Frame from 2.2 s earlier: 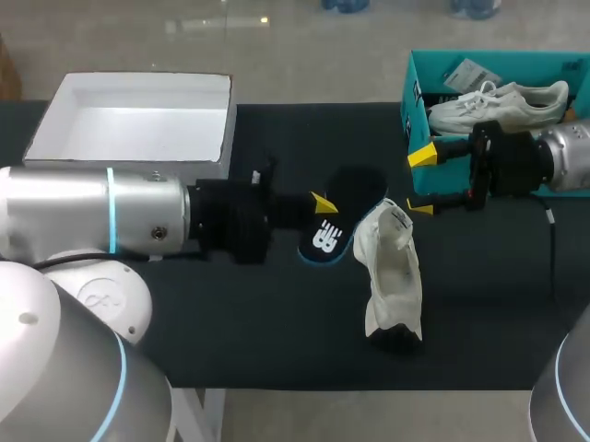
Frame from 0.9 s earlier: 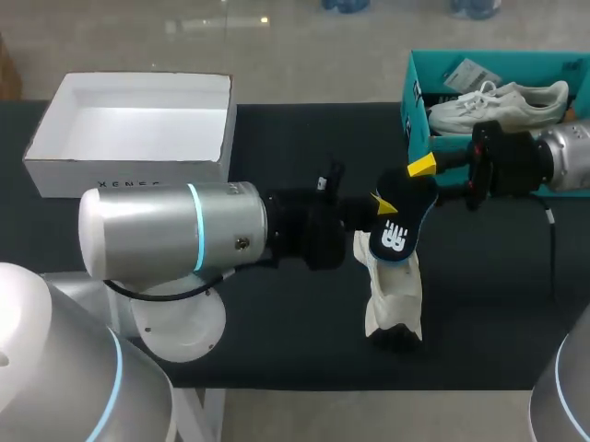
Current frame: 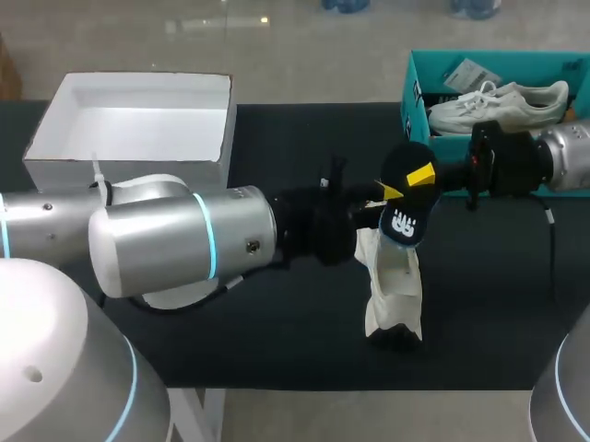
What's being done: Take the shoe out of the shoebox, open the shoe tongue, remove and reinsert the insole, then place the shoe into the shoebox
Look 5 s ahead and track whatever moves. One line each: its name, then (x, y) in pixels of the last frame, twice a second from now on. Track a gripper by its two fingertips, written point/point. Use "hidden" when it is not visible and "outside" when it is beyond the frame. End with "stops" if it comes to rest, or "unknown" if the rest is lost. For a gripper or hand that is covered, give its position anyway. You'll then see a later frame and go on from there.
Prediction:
black insole with white logo: (408, 194) (407, 208) stops
robot's left gripper: (399, 197)/(397, 206) (383, 175)/(385, 225) (383, 171)/(384, 225) (383, 170)/(384, 225) (383, 170)/(384, 225) (364, 152)/(373, 209) (341, 136)/(357, 193) (314, 130)/(336, 184) (310, 131)/(334, 186) (309, 128)/(334, 182) (306, 121)/(335, 172)

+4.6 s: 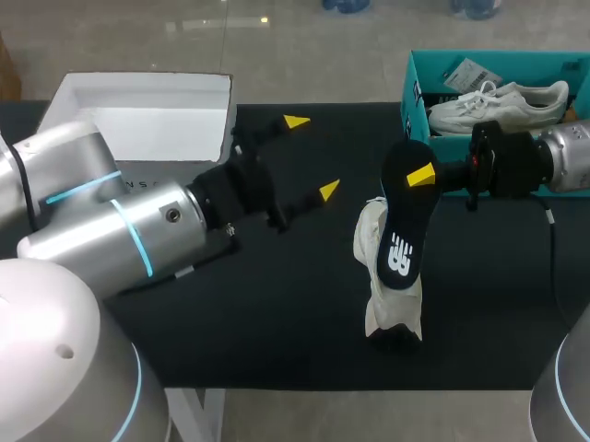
robot's left gripper: (308, 126)/(334, 179) (304, 118)/(333, 168) (299, 108)/(331, 151) (292, 102)/(326, 140) (290, 97)/(323, 135) (290, 97)/(323, 135) (287, 91)/(322, 127) (279, 95)/(316, 120) (268, 91)/(306, 111) (260, 92)/(295, 108) (260, 96)/(291, 109)

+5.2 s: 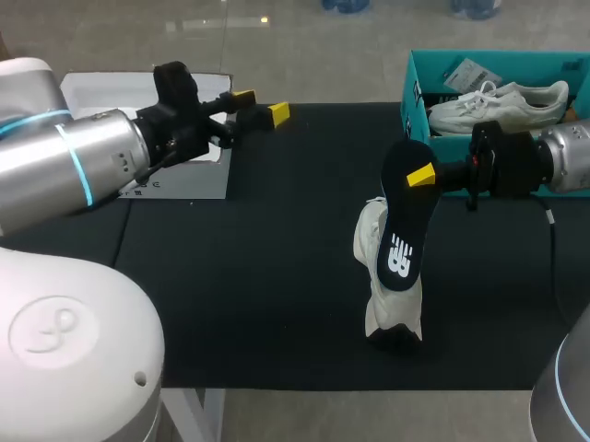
robot's left gripper: (256, 98)/(285, 107) (254, 101)/(280, 110) (256, 101)/(283, 110) (256, 100)/(282, 108) (253, 88)/(277, 78) (238, 82)/(256, 55) (235, 73)/(253, 39) (234, 66)/(259, 27) (227, 66)/(258, 26) (228, 73)/(270, 54) (224, 87)/(255, 90)

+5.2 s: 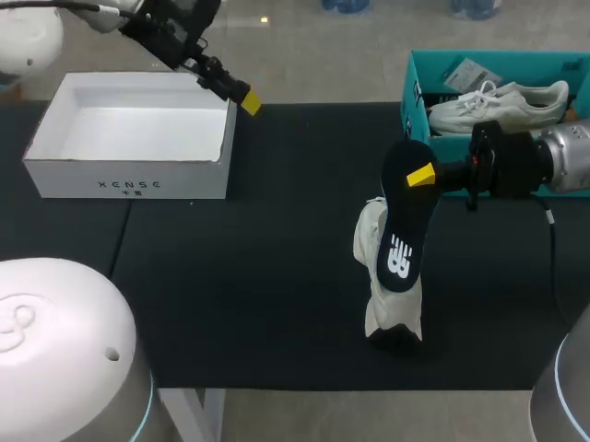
black insole with white logo: (407, 213) (407, 213) (407, 213) (407, 213) (406, 214) (405, 216) (384, 222) (371, 228) stops
robot's left gripper: (231, 99)/(256, 109) (237, 111)/(255, 130) (239, 115)/(250, 133) (251, 135)/(262, 157) (247, 138)/(258, 160) (280, 129)/(276, 161) (310, 131)/(280, 165) (339, 128)/(291, 159) (365, 140)/(307, 161) (367, 141)/(310, 163) (353, 143)/(294, 167)
robot's right gripper: (409, 184)/(409, 187) (409, 184)/(409, 187) (409, 184)/(409, 187) (409, 184)/(409, 187) (409, 184)/(409, 187) (409, 184)/(409, 187) (381, 193)/(381, 195) (368, 197)/(368, 200) stops

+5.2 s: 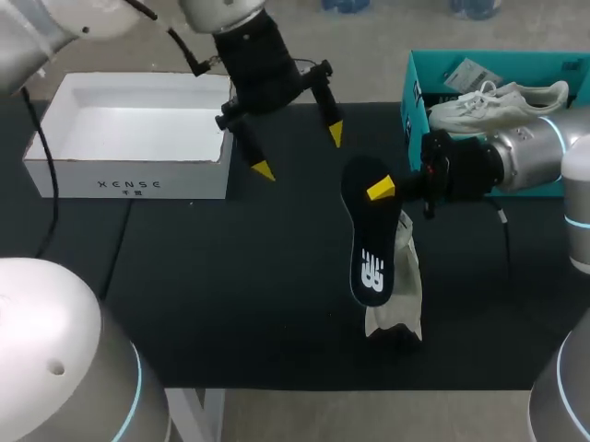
robot's left gripper: (334, 147)/(278, 176) (299, 170)/(251, 210) (278, 175)/(241, 223) (273, 185)/(242, 234) (272, 187)/(241, 237) (271, 187)/(241, 237) (271, 187)/(241, 237) (271, 187)/(240, 237) (278, 192)/(253, 241) (284, 213)/(273, 257) (319, 227)/(310, 268)

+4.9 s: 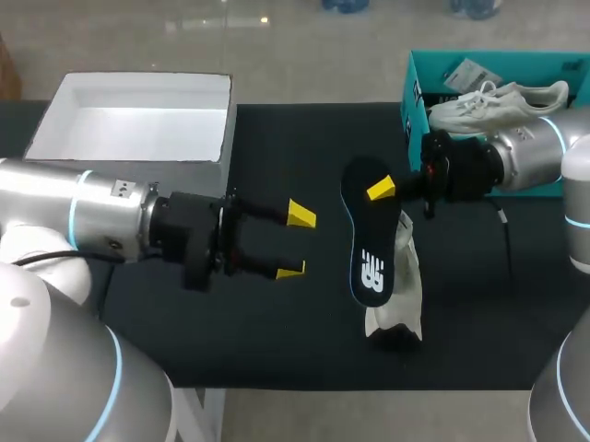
black insole with white logo: (372, 230) (372, 230) (372, 230) (372, 229) (372, 228) (361, 237) (349, 241) (337, 248) (329, 252) stops
robot's left gripper: (314, 225)/(304, 267) (348, 222)/(338, 261) (362, 198)/(351, 234) (367, 218)/(365, 226) (368, 221)/(367, 223) (357, 228)/(357, 229) (345, 235)/(345, 236) (331, 239)/(331, 239) (325, 243)/(325, 244) stops
robot's right gripper: (369, 198)/(369, 201) (369, 198)/(369, 201) (369, 198)/(369, 201) (369, 198)/(369, 201) (371, 195)/(371, 202) (425, 184)/(428, 216) (461, 187)/(478, 221) (478, 211)/(506, 235) (492, 235)/(527, 240) (510, 247)/(542, 251) (511, 239)/(540, 249)

